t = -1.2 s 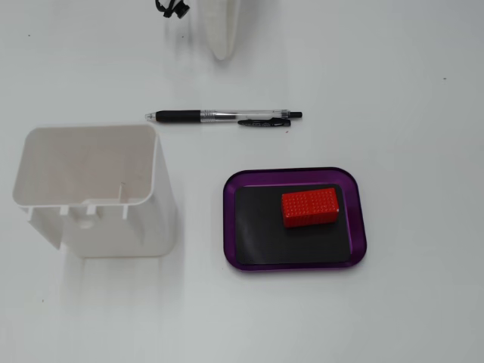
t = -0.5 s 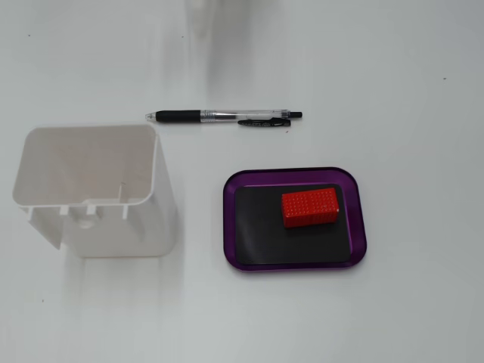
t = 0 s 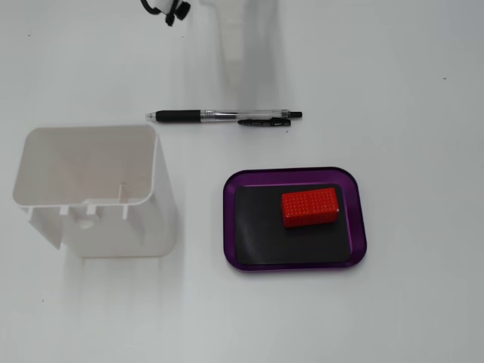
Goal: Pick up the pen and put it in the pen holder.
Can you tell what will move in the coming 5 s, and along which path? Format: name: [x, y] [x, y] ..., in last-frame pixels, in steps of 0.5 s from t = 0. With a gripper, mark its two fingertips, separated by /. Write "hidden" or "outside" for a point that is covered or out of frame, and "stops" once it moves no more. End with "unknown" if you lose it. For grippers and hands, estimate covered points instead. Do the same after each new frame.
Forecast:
black and clear pen: [224, 116] [224, 116] [224, 116] [224, 116] [224, 108] [227, 86] [184, 30] [163, 99] [136, 185] [117, 181] [119, 170]
white robot gripper: [234, 90]/[234, 72] [248, 134]/[247, 99] [240, 133]/[239, 100] [231, 131]/[231, 100] [229, 119]/[229, 100] [231, 93]/[230, 82] outside [150, 171]/[171, 165] [120, 180]/[147, 175] [95, 166]/[134, 159] [127, 115]/[161, 107]

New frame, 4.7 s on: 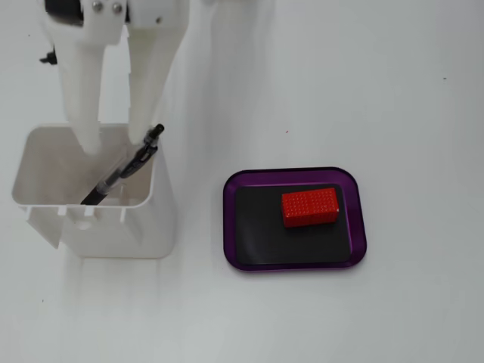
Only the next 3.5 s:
white robot gripper: [92, 154]/[136, 143] [150, 90]/[177, 83] [209, 26]/[219, 23] [217, 71]/[227, 62] [222, 61]/[228, 58] stops

